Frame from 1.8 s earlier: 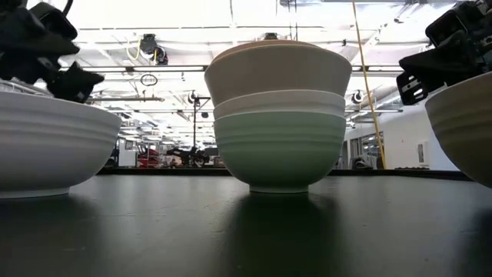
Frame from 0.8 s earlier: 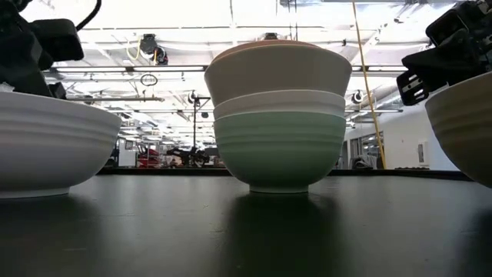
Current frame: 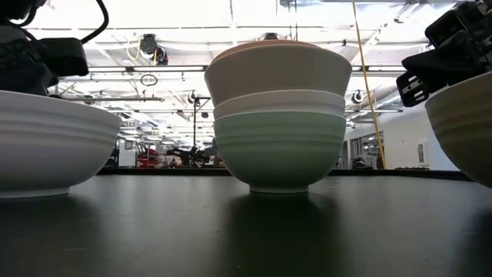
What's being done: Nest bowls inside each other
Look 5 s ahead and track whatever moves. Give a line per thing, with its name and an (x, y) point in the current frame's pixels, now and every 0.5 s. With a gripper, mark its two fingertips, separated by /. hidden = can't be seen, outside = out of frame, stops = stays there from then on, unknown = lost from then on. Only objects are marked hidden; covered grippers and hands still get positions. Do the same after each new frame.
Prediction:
white ribbed bowl: (32, 143) (33, 135) (44, 107) (60, 71) (90, 44) (129, 19) (175, 0) (232, 8) (251, 20) (263, 43) (265, 60)
left gripper: (48, 133)/(52, 138) (48, 124)/(51, 130) (56, 94)/(58, 102) (67, 61)/(68, 69) (90, 42)/(91, 52) (123, 26)/(125, 39) (164, 18)/(165, 33) (216, 28)/(214, 38) (234, 36)/(229, 44) (245, 54)/(240, 62) (252, 68)/(247, 74)

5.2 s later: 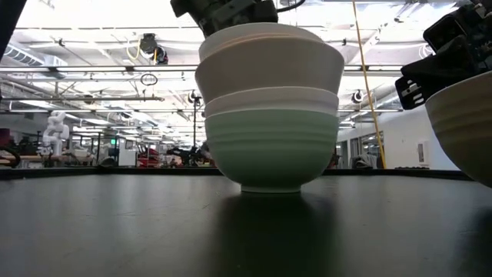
white ribbed bowl: (264, 66) (271, 72) (276, 66) (276, 60) stops
green ribbed bowl: (271, 149) (278, 143) (284, 150) stops
off-white ribbed bowl: (271, 128) (277, 122) (284, 128) stops
smooth beige flared bowl: (270, 88) (274, 86) (281, 86) stops
peach bowl: (268, 78) hidden hidden (279, 75) stops
left gripper: (254, 72)/(249, 78) (258, 79)/(252, 85) (271, 68)/(253, 78) (274, 61)/(251, 76) (285, 32)/(260, 50) (231, 19)/(215, 29) (171, 16)/(165, 19) (155, 31)/(154, 38) (140, 46)/(142, 58) (130, 57)/(135, 71) (129, 61)/(135, 76)
right gripper: (401, 69)/(400, 95) (401, 69)/(400, 95) (401, 69)/(400, 95) (401, 69)/(400, 95) (401, 69)/(400, 95) (404, 68)/(400, 95) (407, 65)/(400, 95) (407, 62)/(399, 92) (408, 58)/(399, 89) (409, 53)/(404, 83) (409, 45)/(417, 74)

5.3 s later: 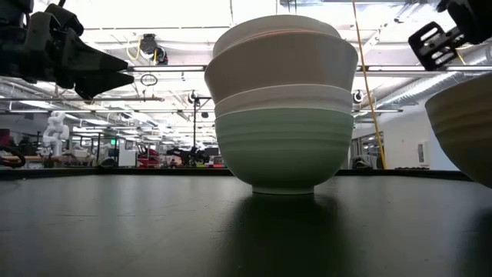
tan ribbed bowl: (490, 132) (490, 132) (490, 132) (490, 132) (490, 122) (490, 109) (490, 97) (482, 69) (470, 40) (465, 25) (445, 12)
left gripper: (128, 65)/(135, 79) (128, 63)/(135, 79) (127, 62)/(135, 78) (127, 63)/(135, 79) (126, 65)/(134, 80) (125, 67)/(134, 82) (125, 69)/(134, 83) (125, 71)/(133, 85) stops
right gripper: (410, 39)/(427, 68) (432, 57)/(461, 77) (448, 73)/(479, 93) (473, 93)/(490, 109) (481, 96)/(490, 109) (485, 96)/(490, 107) (490, 96)/(490, 104) (475, 79)/(477, 88) (456, 58)/(460, 69) (442, 58)/(443, 72) (422, 48)/(420, 63)

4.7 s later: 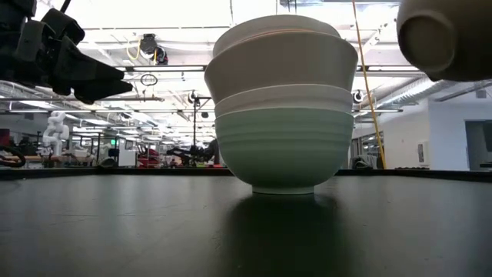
white ribbed bowl: (278, 62) (278, 62) (278, 62) (278, 62) (278, 62) (280, 62) (294, 63) (307, 63) (307, 60) stops
tan ribbed bowl: (464, 23) (430, 1) (367, 0) (308, 0) (284, 2) (290, 20) (299, 32) (307, 42) (307, 45) stops
green ribbed bowl: (284, 149) (284, 149) (284, 149) (284, 149) (284, 149) (286, 149) (296, 150) (306, 151) (308, 150) stops
off-white ribbed bowl: (284, 127) (284, 127) (284, 127) (284, 127) (284, 127) (285, 127) (295, 128) (305, 128) (307, 127) stops
smooth beige flared bowl: (281, 85) (281, 85) (281, 85) (281, 85) (281, 85) (283, 85) (294, 87) (304, 89) (307, 86) (309, 83) (310, 82)
peach bowl: (279, 75) (279, 75) (279, 75) (279, 75) (279, 75) (281, 76) (294, 76) (306, 77) (307, 75) (308, 74) hidden
left gripper: (125, 74)/(133, 87) (125, 73)/(133, 86) (124, 76)/(133, 89) (124, 79)/(132, 91) (123, 82)/(131, 93) stops
right gripper: (436, 64)/(434, 79) (409, 35)/(407, 50) (364, 18)/(366, 31) (320, 5)/(326, 16) (299, 13)/(306, 22) (302, 35)/(310, 43) (309, 45)/(317, 52) (314, 54)/(323, 60) (308, 55)/(325, 61) (303, 53)/(327, 60) (311, 33)/(332, 46)

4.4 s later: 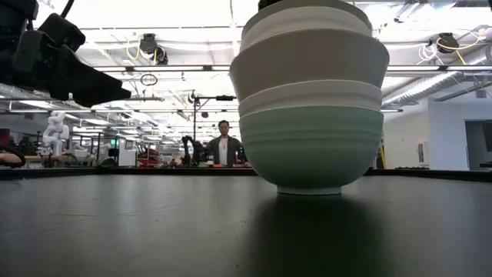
left gripper: (123, 82)/(131, 94) (123, 83)/(131, 95) (122, 85)/(131, 96) (123, 83)/(131, 94) (123, 82)/(131, 94) (122, 82)/(132, 92) (124, 82)/(136, 91) (130, 88)/(143, 97) (133, 107)/(141, 113) (135, 101)/(143, 108) (138, 69)/(147, 80)
right gripper: (302, 55)/(327, 62) (310, 35)/(332, 48) (317, 15)/(337, 35) (363, 27)/(380, 44) (384, 51)/(402, 77) (387, 60)/(407, 89) (385, 63)/(403, 92) (380, 79)/(396, 107) (377, 84)/(394, 112) (378, 77)/(391, 106) (382, 53)/(391, 87)

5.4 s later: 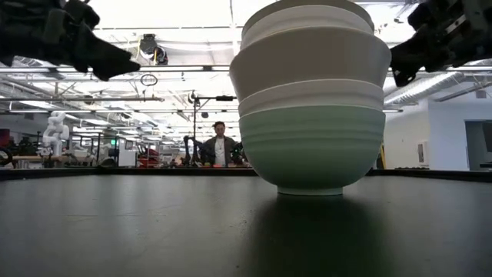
left gripper: (132, 55)/(141, 67) (116, 56)/(125, 68) (114, 66)/(124, 77) (115, 76)/(126, 87) stops
right gripper: (384, 52)/(398, 83) (388, 43)/(409, 78) (384, 59)/(402, 96) (384, 59)/(400, 95) (386, 56)/(400, 93) (385, 65)/(401, 96) (386, 67)/(401, 97) (392, 54)/(401, 88) (397, 48)/(401, 85) stops

